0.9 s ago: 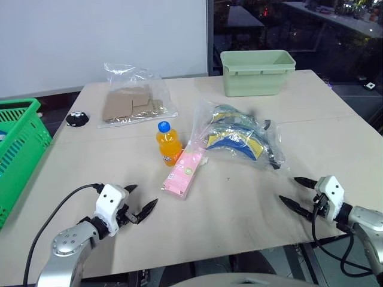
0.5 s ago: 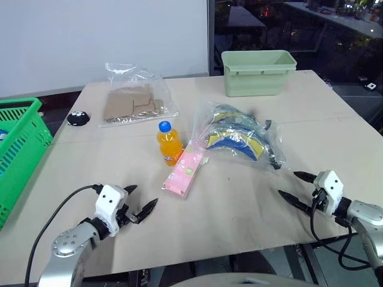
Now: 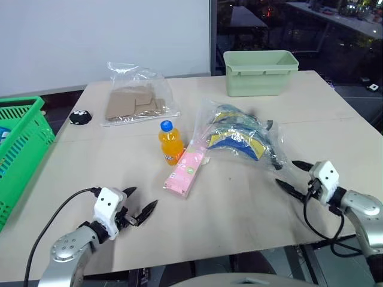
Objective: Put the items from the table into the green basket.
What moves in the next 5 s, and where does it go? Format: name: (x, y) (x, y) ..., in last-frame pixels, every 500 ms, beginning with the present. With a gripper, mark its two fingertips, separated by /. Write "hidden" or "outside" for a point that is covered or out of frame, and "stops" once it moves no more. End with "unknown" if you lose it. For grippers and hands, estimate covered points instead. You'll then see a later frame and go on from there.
clear bag of hangers: (241, 134) (238, 130) (259, 124) (306, 113) (332, 117) (324, 125) (319, 128) stops
long pink package: (193, 159) (194, 159) (195, 158) (198, 157) (197, 157) (197, 157) (200, 157) (206, 158) (206, 156) (203, 152) (218, 110)
left gripper: (137, 187)/(158, 200) (132, 170)/(150, 193) (135, 153)/(152, 181) (148, 132)/(165, 162) (157, 123)/(175, 152) (160, 141)/(177, 166) (166, 156)/(185, 176) (180, 171)/(201, 187) (188, 176)/(206, 187) (192, 178)/(203, 184) (205, 147)/(217, 151)
right gripper: (291, 161)/(275, 179) (263, 139)/(251, 153) (270, 128)/(265, 134) (315, 118)/(311, 123) (340, 116)/(335, 123) (311, 133)/(300, 148) (299, 144)/(286, 161) (303, 149)/(290, 166) (302, 154)/(291, 174) (298, 160)/(291, 185) (299, 145)/(292, 170)

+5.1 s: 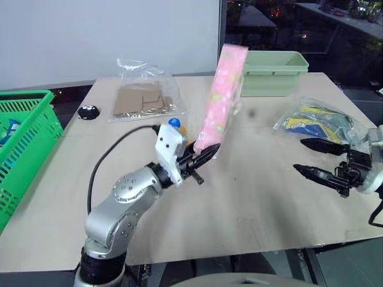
clear bag of hangers: (322, 128) (320, 128) (331, 134) (337, 138) (337, 138) (335, 138) (330, 134) (321, 129) (325, 133) (333, 138) hidden
long pink package: (222, 100) (168, 3) (76, 31) (11, 67) (37, 106) hidden hidden hidden hidden hidden hidden
orange soda bottle: (178, 142) (177, 142) (189, 140) (197, 138) (197, 139) (193, 139) (192, 138) (191, 135) hidden hidden hidden
left gripper: (208, 139)/(221, 143) (163, 41)/(186, 43) (84, 80)/(102, 80) (19, 106)/(36, 107) (2, 103)/(19, 98) (113, 129)/(133, 139) (167, 136)/(185, 147) (188, 129)/(203, 137) outside outside outside
right gripper: (300, 141)/(293, 166) (306, 83)/(300, 112) (276, 87)/(272, 114) (256, 89)/(252, 116) (256, 90)/(251, 118) (267, 109)/(260, 133) (275, 130)/(265, 151) (281, 138)/(269, 160) (268, 123)/(258, 147) (252, 103)/(244, 130) (242, 99)/(235, 127)

